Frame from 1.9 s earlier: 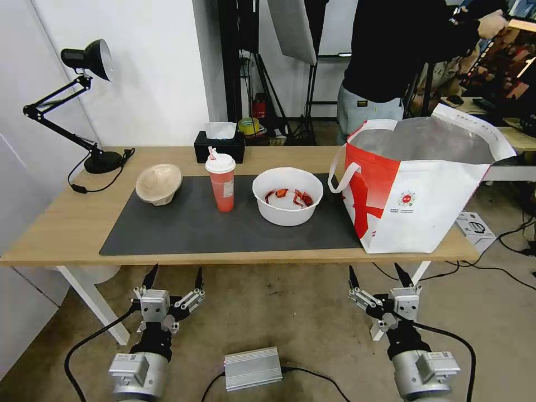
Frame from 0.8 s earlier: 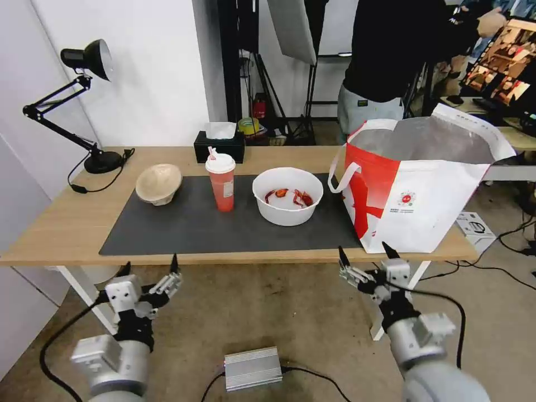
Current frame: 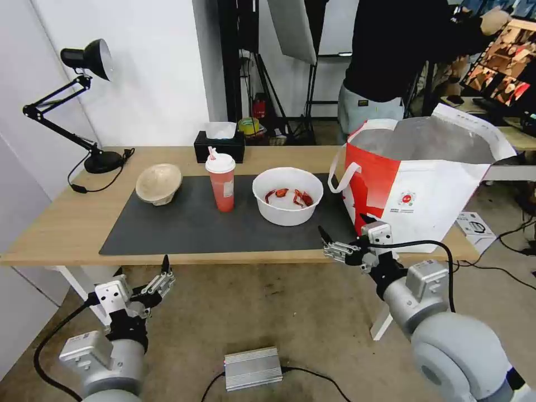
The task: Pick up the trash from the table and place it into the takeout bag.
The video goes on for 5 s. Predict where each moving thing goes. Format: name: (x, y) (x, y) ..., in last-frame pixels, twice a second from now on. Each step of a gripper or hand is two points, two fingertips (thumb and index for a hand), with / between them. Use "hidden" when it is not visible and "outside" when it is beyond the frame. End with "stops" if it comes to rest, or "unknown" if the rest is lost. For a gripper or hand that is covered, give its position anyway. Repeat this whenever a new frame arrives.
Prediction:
person's hand: (501, 8)/(511, 18) (504, 5)/(514, 13) (509, 2)/(519, 8) outside outside outside outside outside outside outside outside
robot's left gripper: (120, 272)/(167, 257) (122, 270)/(169, 256) (124, 271)/(171, 256) (126, 269)/(172, 255) (125, 271)/(171, 256) (126, 272)/(172, 257) (127, 272)/(173, 258) (129, 272)/(174, 257) (130, 270)/(175, 256) (134, 272)/(179, 258) (137, 271)/(181, 258)
robot's right gripper: (363, 215)/(321, 228) (357, 198)/(316, 212) (346, 182)/(307, 198) (328, 147)/(292, 167) (291, 148)/(259, 168) (272, 166)/(244, 187) (271, 156)/(244, 177) (275, 163)/(250, 184) (265, 172)/(242, 193) (264, 183)/(241, 203) (264, 188)/(242, 208)

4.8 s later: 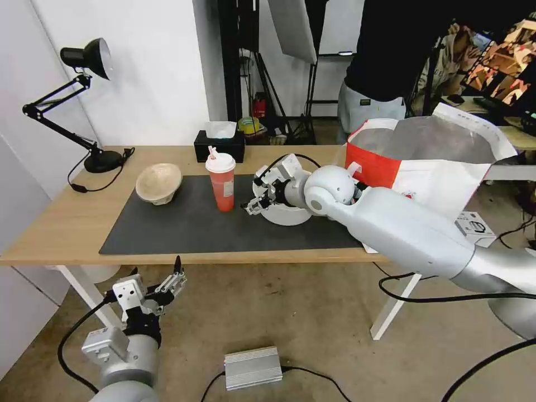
white plastic bowl with food scraps: (287, 195) (287, 195) (287, 195) (287, 195) (287, 195) (287, 195) (288, 195) (289, 196) (290, 196) (281, 171) (280, 140)
robot's right gripper: (264, 186)/(242, 206) (268, 188)/(245, 208) (277, 189)/(255, 209) (281, 189)/(260, 209) (282, 191)/(260, 211) (278, 194)/(261, 210) (270, 203)/(264, 208) (268, 209)/(268, 209) (264, 202)/(264, 202) (255, 176)/(255, 176) (253, 145)/(253, 145)

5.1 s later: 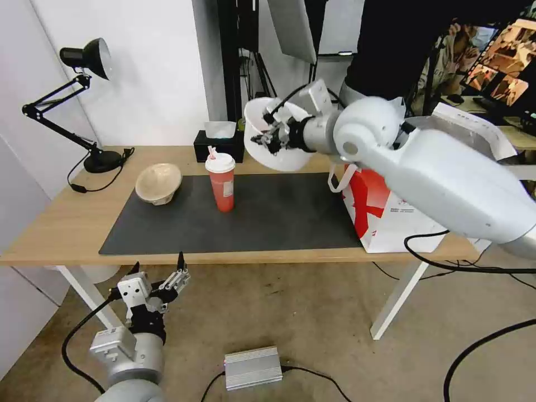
white plastic bowl with food scraps: (281, 134) (288, 104) (327, 99) (353, 105) (375, 109) (376, 102) (378, 94) (385, 95) (388, 112) (388, 139) hidden
robot's left gripper: (137, 266)/(182, 254) (137, 267)/(182, 255) (137, 267)/(182, 255) (140, 266)/(185, 255) (141, 268)/(186, 256) (142, 269)/(187, 258) (143, 270)/(187, 259) (143, 269)/(187, 258) (145, 270)/(189, 259) (143, 272)/(188, 261) (149, 274)/(193, 264)
robot's right gripper: (253, 140)/(253, 140) (258, 105)/(258, 105) (293, 98)/(293, 99) (330, 104)/(329, 104) (346, 106)/(346, 106) (342, 94)/(342, 94) (344, 90)/(344, 90) (355, 88)/(355, 88) (358, 107)/(358, 107) (362, 136)/(362, 136) (369, 145)/(369, 145)

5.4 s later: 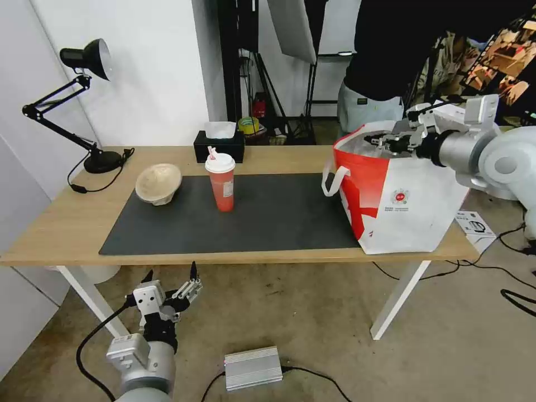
robot's left gripper: (151, 274)/(195, 264) (155, 273)/(198, 263) (152, 273)/(196, 263) (146, 273)/(190, 262) (139, 274)/(184, 262) stops
robot's right gripper: (376, 136)/(366, 137) (389, 131)/(361, 136) (392, 114)/(356, 121) (399, 109)/(350, 115) (383, 144)/(334, 147) (365, 203)/(318, 206) (360, 254)/(316, 255) (354, 275)/(311, 276) (353, 269)/(310, 270) (351, 265)/(308, 265) (333, 250)/(292, 253)

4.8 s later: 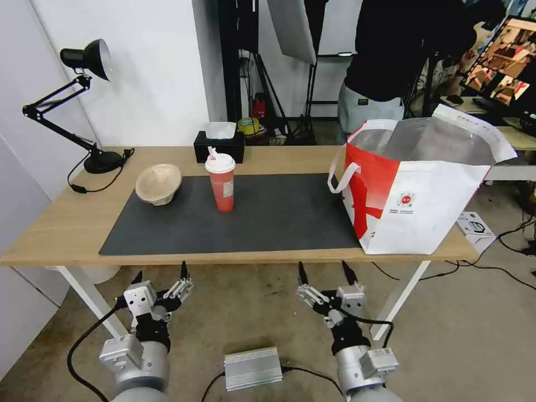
robot's left gripper: (140, 275)/(185, 263) (136, 278)/(182, 265) (133, 279)/(179, 266) (131, 281)/(177, 267) (133, 282)/(178, 268) (135, 280)/(180, 267) (137, 279)/(181, 265) (142, 275)/(186, 262) (150, 272)/(192, 260) (156, 270)/(198, 260) (158, 272)/(199, 261)
robot's right gripper: (342, 261)/(300, 263) (314, 219)/(274, 223) (284, 195)/(244, 207) (250, 178)/(210, 192) (241, 187)/(203, 198) (243, 180)/(207, 187) (244, 172)/(209, 179) (238, 173)/(205, 180) (245, 177)/(214, 183) (246, 176)/(216, 183) (241, 176)/(211, 182)

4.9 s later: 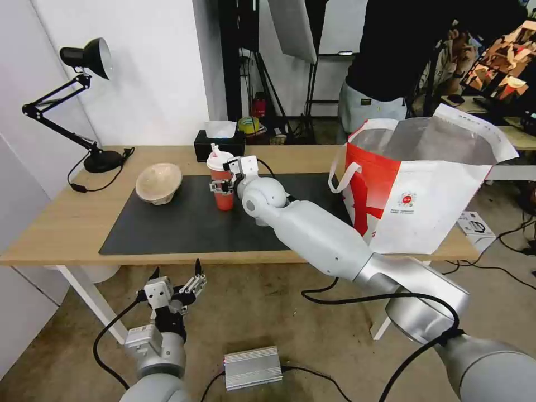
red drink cup with white lid: (223, 179) (223, 179) (228, 175) (242, 163) (265, 140) (307, 114) (349, 101) (389, 83) (410, 84) (408, 108) (402, 122)
robot's right gripper: (242, 176)/(212, 182) (235, 178)/(210, 183) (231, 182)/(223, 184) (239, 168)/(238, 168) (263, 146)/(262, 146) (302, 121)/(301, 121) (343, 109)/(342, 110) (382, 91)/(381, 91) (404, 92)/(402, 91) (402, 116)/(400, 116) (391, 133)/(390, 133)

